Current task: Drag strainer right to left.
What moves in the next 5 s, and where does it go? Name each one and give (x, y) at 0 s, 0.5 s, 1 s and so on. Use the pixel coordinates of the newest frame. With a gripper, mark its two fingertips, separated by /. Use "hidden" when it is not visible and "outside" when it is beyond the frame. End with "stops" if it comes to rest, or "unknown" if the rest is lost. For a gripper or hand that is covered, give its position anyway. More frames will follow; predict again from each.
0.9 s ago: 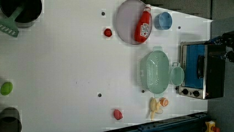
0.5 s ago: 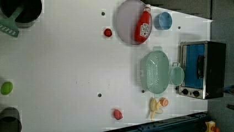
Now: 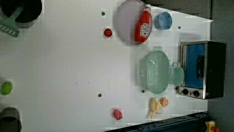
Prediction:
green oval strainer: (154, 72) (154, 72) (154, 72) (155, 74) (152, 74) (148, 71) (142, 72) (131, 69) (122, 70) (112, 70) (103, 70)
black two-finger gripper: outside (170, 67)/(179, 81) (158, 64)/(163, 79) (150, 67)/(152, 81) (143, 67)/(145, 81) (139, 64)/(142, 79) (133, 64)/(135, 80) (120, 61)/(122, 77) (111, 64)/(113, 80) (100, 65)/(102, 81) (89, 64)/(92, 82)

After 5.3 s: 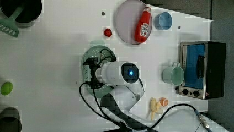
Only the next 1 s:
green oval strainer: (98, 70) (94, 71) (91, 72)
black two-finger gripper: (83, 64)/(86, 82) (78, 65)/(81, 84) (80, 67)/(83, 86)

